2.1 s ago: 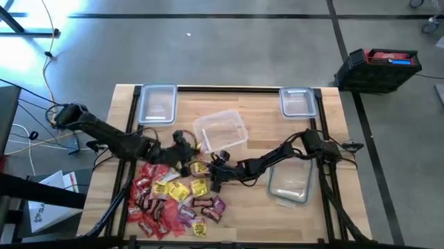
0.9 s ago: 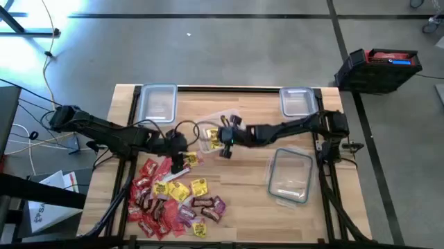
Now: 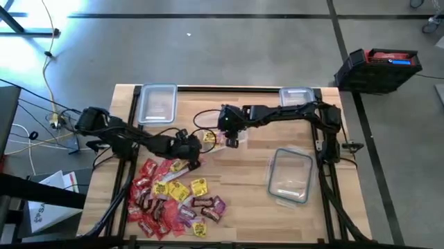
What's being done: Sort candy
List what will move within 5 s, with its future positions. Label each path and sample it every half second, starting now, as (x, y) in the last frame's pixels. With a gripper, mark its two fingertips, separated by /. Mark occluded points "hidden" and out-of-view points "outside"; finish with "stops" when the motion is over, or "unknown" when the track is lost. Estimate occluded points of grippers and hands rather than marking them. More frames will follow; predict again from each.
yellow candy packet: (179, 165) (179, 165) (176, 166) hidden hidden hidden hidden (215, 137) (220, 136) (230, 136) (230, 136)
long red candy stick: (162, 169) (163, 167) (162, 169) (160, 172) (160, 170) (162, 166) (163, 162) (164, 158) stops
left gripper: (200, 147)/(198, 154) (207, 142)/(206, 148) (197, 149)/(195, 158) (180, 162)/(178, 172) (182, 166)/(180, 170) (192, 155)/(191, 159) (203, 144)/(202, 148) (213, 133)/(212, 138) (216, 130)/(215, 139) (210, 133)/(208, 144) (198, 142)/(197, 153)
right gripper: (221, 131)/(221, 140) (217, 132)/(218, 140) (216, 133)/(216, 141) (214, 141)/(215, 149) (212, 166)/(214, 174) (219, 171)/(220, 179) (227, 175)/(227, 183) (234, 180)/(234, 187) (234, 180)/(234, 187) (233, 172)/(233, 180) (231, 139)/(231, 148)

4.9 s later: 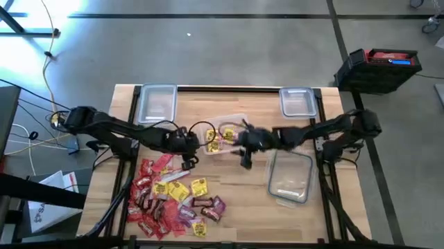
clear plastic container: (226, 134) (227, 134) (230, 133) (233, 133) (234, 133) stops
yellow candy packet: (213, 140) (214, 141) (216, 142) (219, 143) (222, 144) (224, 145) (227, 145) (226, 146) stops
left gripper: (197, 143)/(195, 154) (204, 139)/(203, 149) (209, 138)/(208, 145) (211, 139)/(210, 143) stops
right gripper: (231, 143)/(231, 152) (231, 131)/(231, 139) (225, 133)/(226, 141) (220, 135)/(221, 142) (222, 136)/(222, 142) (223, 137)/(224, 143) (224, 137)/(225, 142) (223, 138)/(223, 144) (221, 137)/(222, 142) (220, 136)/(220, 142) (218, 136)/(219, 142)

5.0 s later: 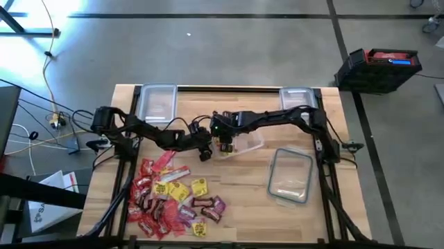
yellow candy packet: (199, 187) (199, 187) (199, 187) (199, 187) (199, 187) hidden hidden hidden hidden hidden (202, 156)
yellow candy packet: (160, 190) (160, 190) (160, 190) (160, 190) (160, 190) (160, 190) (160, 190) hidden hidden hidden (169, 137)
yellow candy packet: (178, 191) (178, 191) (178, 191) (178, 191) (178, 191) (178, 191) (179, 190) (180, 186) (181, 183) stops
yellow candy packet: (166, 169) (166, 169) (166, 169) (166, 169) (166, 169) hidden hidden hidden (172, 179) stops
red and white candy stick: (174, 174) (174, 174) (174, 174) (174, 174) (174, 174) (174, 174) (175, 174) (176, 170) (176, 167) stops
long red candy stick: (171, 213) (171, 213) (171, 213) (171, 213) (171, 213) (171, 213) (171, 212) (173, 205) (178, 196) (184, 189) (190, 182)
left gripper: (213, 140)/(212, 144) (212, 140)/(211, 147) (211, 143)/(210, 152) (209, 144)/(208, 153) (191, 154)/(190, 165) (169, 177)/(165, 188) (163, 186)/(158, 195) (163, 186)/(159, 192) (163, 178)/(161, 182) (166, 161)/(163, 165) (168, 144)/(166, 147)
right gripper: (218, 136)/(219, 142) (220, 137)/(221, 142) (219, 141)/(221, 147) (217, 142)/(218, 148) (208, 151)/(210, 158) (196, 176)/(198, 185) (193, 183)/(194, 191) (194, 178)/(195, 184) (195, 170)/(196, 175) (197, 163)/(197, 167) (198, 155)/(199, 159)

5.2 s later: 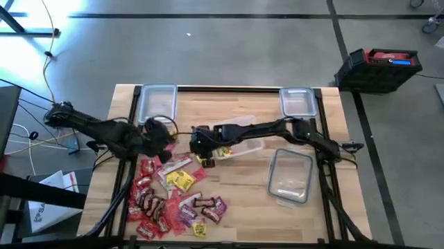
yellow candy packet: (202, 156) (203, 156) (204, 156) (213, 135) hidden hidden hidden (230, 140) stops
yellow candy packet: (169, 137) (169, 135) (168, 133) (170, 136) (186, 140) (209, 136) (226, 131) (230, 131) (228, 132) stops
left gripper: (169, 137)/(167, 140) (169, 135)/(167, 138) (168, 133)/(166, 136) (170, 135)/(168, 138) (185, 139)/(184, 142) (207, 135)/(206, 138) (225, 130)/(224, 133) (228, 128)/(227, 135) (214, 140)/(212, 150) (192, 160)/(189, 171) (186, 171)/(182, 183)
right gripper: (199, 151)/(200, 156) (200, 151)/(201, 156) (201, 151)/(202, 156) (211, 137)/(211, 141) (225, 135)/(225, 139) (229, 136)/(229, 142) (236, 133)/(235, 141) (237, 133)/(236, 141) (230, 142)/(229, 151) (221, 156)/(221, 167) (217, 169)/(218, 180)

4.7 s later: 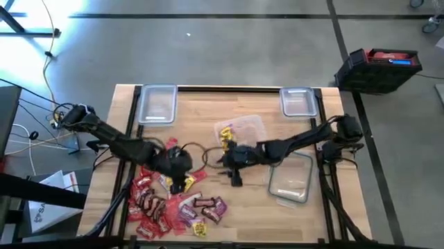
yellow candy packet: (183, 181) (190, 182) (197, 183) (205, 185) (214, 186) (212, 180) (210, 171) (225, 143) (228, 132) stops
yellow candy packet: (173, 178) (182, 180) (191, 181) (201, 181) (210, 182) (208, 177) stops
long red candy stick: (192, 179) (197, 180) (202, 182) (205, 183) hidden (214, 187) stops
left gripper: (183, 168)/(180, 180) (188, 173)/(184, 185) (193, 179)/(187, 190) (198, 181)/(192, 192) (205, 179)/(200, 191) (189, 176)/(190, 187) (188, 170)/(188, 180) (188, 162)/(187, 171) (189, 157)/(189, 165) (192, 151)/(192, 159) (193, 149)/(193, 157)
right gripper: (217, 162)/(218, 173) (217, 173)/(219, 184) (218, 185)/(219, 195) (217, 189)/(219, 199) (216, 182)/(217, 192) (214, 180)/(214, 185) (213, 172)/(213, 176) (225, 142)/(225, 146) (227, 130)/(225, 135) (227, 130)/(225, 137) (221, 136)/(220, 145)

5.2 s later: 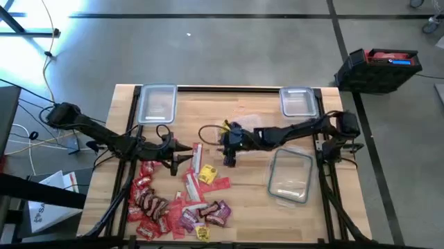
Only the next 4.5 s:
clear plastic container: (241, 135) (241, 131) (241, 124) stops
yellow candy packet: hidden (228, 140) (228, 134) (228, 131) stops
yellow candy packet: hidden (227, 131) (228, 124) stops
yellow candy packet: hidden (229, 129) (229, 122) (230, 119) (230, 117) (230, 117) (230, 117) hidden hidden hidden
yellow candy packet: hidden (227, 126) (228, 120) stops
yellow candy packet: (228, 128) (229, 123) (231, 116) stops
yellow candy packet: (207, 174) (207, 174) (207, 174) (207, 174) (207, 173) (206, 168) (216, 146) (228, 116) stops
left gripper: (194, 149)/(194, 156) (194, 148)/(194, 156) (194, 147)/(194, 155) (192, 150)/(193, 157) (190, 150)/(191, 157) (187, 148)/(188, 155) (181, 156)/(183, 163) (177, 162)/(179, 168) (173, 161)/(175, 167) (169, 160)/(171, 165)
right gripper: (219, 139)/(217, 149) (220, 150)/(218, 157) (230, 135)/(226, 140) (219, 154)/(217, 162) (210, 170)/(210, 179) (209, 166)/(209, 170) (218, 144)/(217, 148) (230, 118)/(227, 122) (229, 118)/(226, 124) (228, 119)/(225, 127)

